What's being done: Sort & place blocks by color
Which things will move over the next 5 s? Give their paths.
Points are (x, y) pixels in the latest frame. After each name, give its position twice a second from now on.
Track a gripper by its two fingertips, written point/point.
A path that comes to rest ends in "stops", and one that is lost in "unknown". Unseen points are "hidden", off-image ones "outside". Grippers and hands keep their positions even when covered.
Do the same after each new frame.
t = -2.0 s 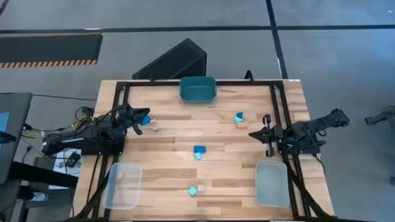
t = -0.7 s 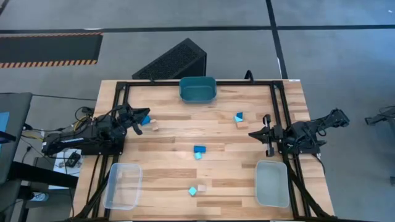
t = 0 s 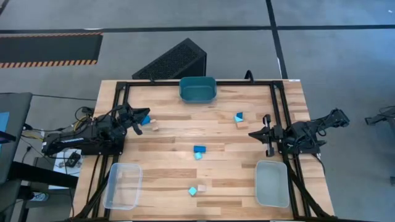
robot's left gripper: (150, 110)/(150, 110) (143, 101)/(143, 101) (142, 100)/(143, 101) (145, 102)/(145, 103) (153, 111)/(153, 111) (148, 105)/(150, 105) (141, 88)/(143, 89) (154, 89)/(157, 93) (159, 95)/(162, 100) (167, 101)/(169, 106) (169, 90)/(172, 95)
robot's right gripper: (249, 135)/(249, 134) (249, 135)/(249, 134) (248, 132)/(248, 132) (250, 122)/(250, 122) (251, 113)/(251, 113) (248, 114)/(249, 113) (243, 117)/(246, 115) (239, 105)/(243, 103) (231, 109)/(234, 108) (238, 111)/(243, 109) (239, 115)/(247, 110)

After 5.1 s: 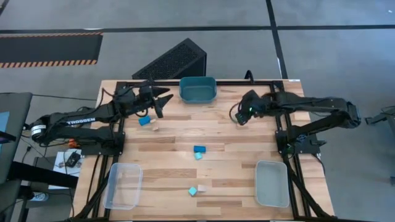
robot's left gripper: (170, 89)/(173, 94) (174, 94)/(178, 100) (185, 108)/(189, 115) (182, 112)/(186, 118) (183, 112)/(186, 120) (185, 115)/(188, 123) (177, 118)/(180, 127) (173, 120)/(179, 127) (150, 127)/(159, 127) (164, 132)/(171, 132) (174, 114)/(180, 116)
robot's right gripper: (240, 113)/(248, 107) (245, 117)/(253, 111) (247, 125)/(253, 119) (227, 126)/(233, 121) (230, 126)/(237, 121) (233, 136)/(240, 130) (226, 133)/(233, 126) (243, 130)/(250, 123) (250, 133)/(257, 127) (251, 125)/(258, 118) (237, 114)/(242, 109)

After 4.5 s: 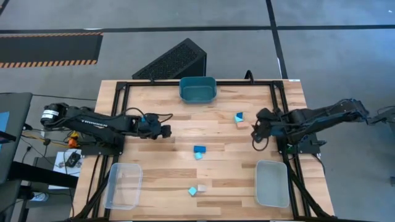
blue cylinder block: (144, 120) (144, 120) (144, 120) (144, 120) (144, 121) hidden (183, 94) (192, 92) (199, 92) (201, 93) (203, 91)
robot's left gripper: (164, 132)/(171, 132) (174, 114)/(180, 116) (178, 99)/(182, 107) (146, 111)/(153, 116) (138, 118)/(144, 124) (142, 118)/(145, 122) (166, 101)/(170, 103) (197, 95)/(200, 99) (202, 94)/(204, 97) stops
robot's right gripper: (251, 125)/(258, 118) (237, 114)/(242, 109) (241, 114)/(249, 113) (235, 114)/(242, 113) (231, 109)/(238, 109) (233, 118)/(240, 117) (238, 123)/(244, 118) (234, 121)/(237, 116) (226, 118)/(226, 111) (225, 108)/(226, 102) (227, 109)/(231, 105)

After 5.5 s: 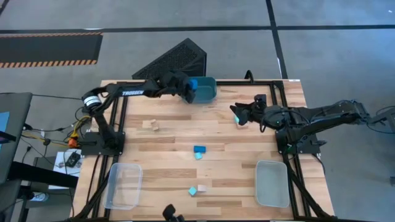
blue cylinder block: (193, 84) hidden hidden (196, 93) stops
blue cube block: hidden hidden (239, 115) (239, 115) hidden hidden hidden hidden (228, 113) (217, 111) (207, 109)
robot's left gripper: (192, 88)/(195, 90) (193, 88)/(196, 91) (191, 84)/(196, 89) (190, 85)/(195, 89) (187, 103)/(191, 107) (190, 122)/(194, 125) (194, 127)/(198, 131) (193, 128)/(196, 134) (194, 115)/(197, 121) (199, 103)/(202, 116) (199, 100)/(201, 114)
robot's right gripper: (230, 107)/(235, 104) (232, 109)/(238, 108) (234, 106)/(240, 104) (234, 107)/(239, 103) (230, 114)/(234, 108) (235, 115)/(241, 112) (240, 117)/(246, 116) (238, 116)/(242, 116) (233, 115)/(234, 115) (219, 111)/(220, 111) (209, 110)/(209, 110)

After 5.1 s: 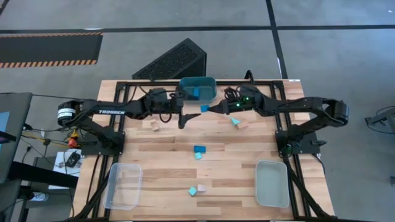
blue cube block: (205, 109) (197, 104) (196, 101) (194, 97) (190, 89) hidden (186, 94) hidden (186, 94) stops
blue rectangular block: (199, 149) (199, 149) (199, 149) (199, 149) (199, 149) (199, 149) (199, 149) (199, 149) (199, 149) (200, 147) (202, 135)
robot's left gripper: (199, 99)/(201, 113) (197, 95)/(199, 108) (198, 97)/(199, 105) (196, 94)/(197, 99) (189, 86)/(191, 89) (188, 87)/(191, 91) (188, 77)/(191, 81) (189, 106)/(191, 111) (190, 129)/(193, 134) (183, 136)/(187, 144) (183, 131)/(187, 139)
robot's right gripper: (207, 109)/(207, 109) (199, 106)/(199, 106) (200, 102)/(200, 102) (200, 100)/(200, 100) (207, 100)/(208, 100) (205, 106)/(207, 106) (209, 113)/(210, 113) (208, 145)/(209, 139) (205, 156)/(206, 145) (201, 153)/(202, 145) (201, 144)/(203, 141)

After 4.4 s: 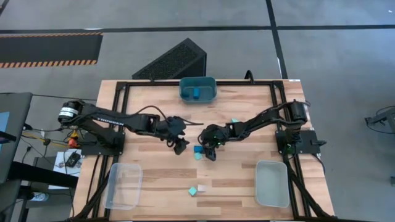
blue rectangular block: (199, 149) (201, 138) (203, 126) (204, 117) (202, 113) (200, 109) (194, 94) (187, 85) (188, 85) (189, 90) (189, 90)
robot's left gripper: (185, 135)/(189, 143) (183, 134)/(186, 142) (189, 118)/(192, 125) (195, 114)/(198, 116) (199, 111)/(202, 111) (199, 110)/(201, 110) (195, 98)/(196, 99) (186, 88)/(189, 90) (185, 82)/(190, 84) (181, 76)/(188, 79) (174, 81)/(181, 85)
robot's right gripper: (201, 154)/(202, 145) (202, 148)/(203, 144) (202, 131)/(204, 126) (201, 122)/(203, 117) (200, 119)/(202, 113) (199, 113)/(201, 107) (204, 107)/(209, 101) (216, 111)/(222, 107) (216, 112)/(221, 108) (216, 113)/(219, 109) (210, 116)/(212, 112)

